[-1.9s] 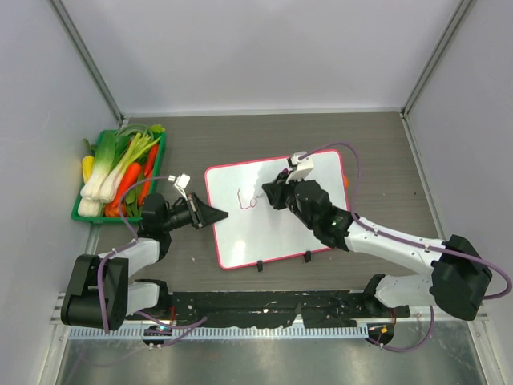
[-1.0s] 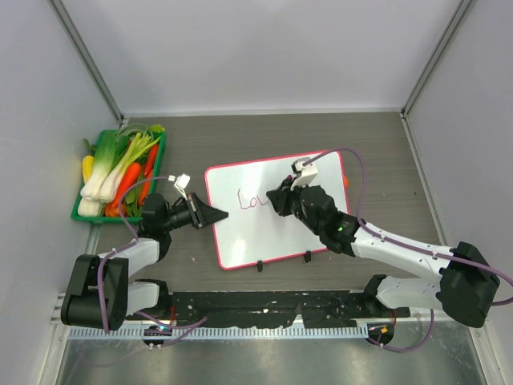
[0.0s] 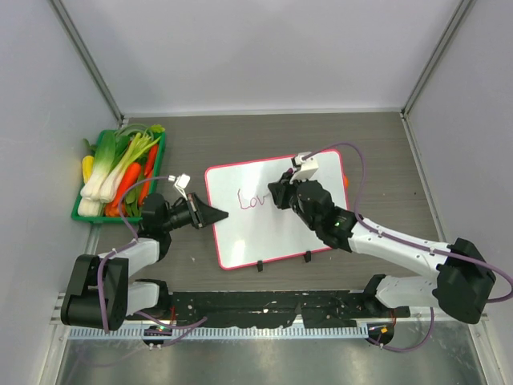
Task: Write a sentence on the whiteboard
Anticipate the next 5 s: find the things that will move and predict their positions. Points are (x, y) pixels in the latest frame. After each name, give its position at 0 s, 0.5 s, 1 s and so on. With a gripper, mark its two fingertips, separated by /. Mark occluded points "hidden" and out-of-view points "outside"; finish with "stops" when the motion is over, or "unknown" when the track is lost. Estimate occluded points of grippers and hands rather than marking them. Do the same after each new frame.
robot's right gripper: (272, 184)/(274, 184) (273, 182)/(275, 182) (275, 186)/(277, 185) (273, 188)/(276, 188) (274, 188)/(276, 188) (278, 185)/(281, 185) (280, 182)/(283, 182) (276, 183)/(279, 183) (273, 187)/(276, 187) (276, 190)/(278, 190) (281, 190)/(283, 190)

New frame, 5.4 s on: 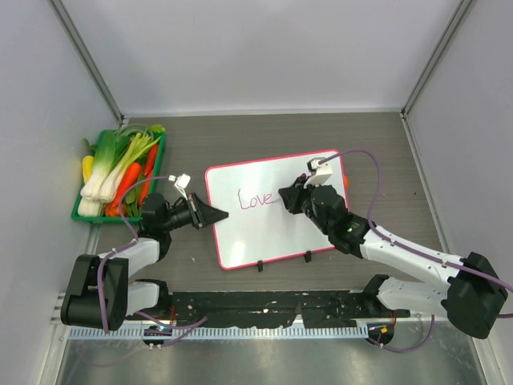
magenta marker pen: (290, 188) (298, 182) (306, 173) (301, 172) (302, 170) (302, 171) (302, 176) (302, 181) (301, 183) (301, 182) (303, 179)
robot's right gripper: (282, 190)/(285, 190) (288, 186)/(290, 186) (299, 173)/(301, 173) (292, 174)/(294, 174) (294, 169)/(297, 169) (294, 172)/(296, 172) (294, 179)/(297, 179) (293, 184)/(296, 184) (292, 187)/(295, 187) (293, 186)/(295, 186) (295, 181)/(298, 181)

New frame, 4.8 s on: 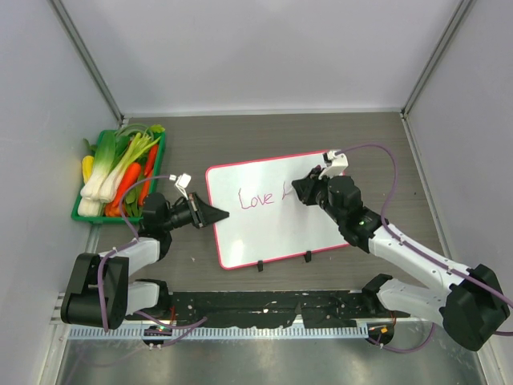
magenta marker pen: (302, 180) (304, 177) (306, 177) (308, 181) (309, 185) (311, 184) (314, 179) (310, 180) (312, 179) (315, 177) (314, 175)
robot's right gripper: (295, 182)/(298, 182) (298, 179)/(300, 179) (300, 179)/(303, 179) (300, 183)/(302, 183) (300, 186)/(303, 186) (303, 187)/(305, 187) (305, 181)/(308, 181) (302, 182)/(305, 182) (303, 182)/(306, 182) (308, 179)/(311, 179) (306, 177)/(309, 177)

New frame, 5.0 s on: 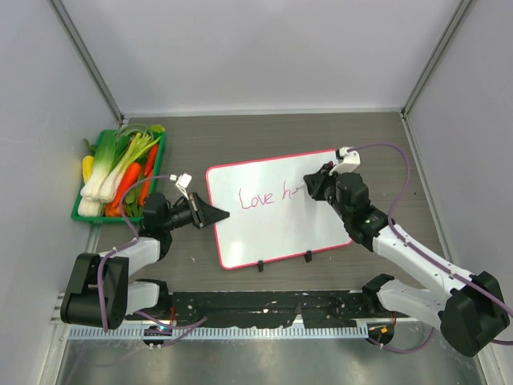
robot's right gripper: (307, 177)/(309, 177) (302, 180)/(305, 180) (303, 185)/(306, 185) (305, 185)/(308, 185) (309, 183)/(312, 183) (314, 178)/(316, 179) (315, 178)/(318, 178) (314, 177)/(316, 177) (311, 178)/(314, 178) (310, 184)/(313, 184) (315, 184)/(317, 184)

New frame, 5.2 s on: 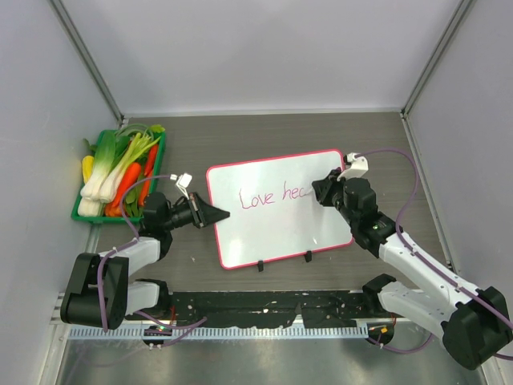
magenta marker pen: (323, 181) (322, 176) (323, 178) (324, 180) (326, 178) (327, 170) (326, 164) (326, 170) (327, 177) stops
robot's right gripper: (316, 183)/(318, 183) (315, 177)/(317, 178) (315, 180)/(318, 180) (317, 184)/(319, 184) (319, 180)/(321, 181) (321, 172)/(324, 173) (319, 165)/(322, 166) (319, 170)/(321, 171) (319, 180)/(321, 180) stops

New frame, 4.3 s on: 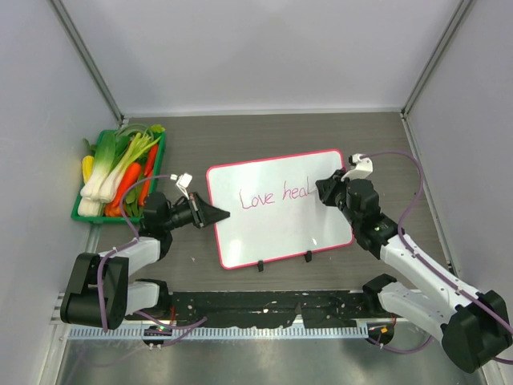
magenta marker pen: (327, 180) (328, 179) (329, 178) (331, 176) (333, 173) (332, 172) (331, 177) (330, 179) (330, 181) (340, 180) (343, 182)
robot's right gripper: (319, 182)/(322, 183) (319, 183)/(322, 183) (320, 184)/(323, 184) (324, 176)/(326, 176) (326, 174)/(329, 175) (324, 173)/(327, 174) (324, 179)/(326, 180) (325, 181)/(328, 182) (321, 184)/(323, 184) (329, 180)/(331, 181) (333, 181)/(335, 182)

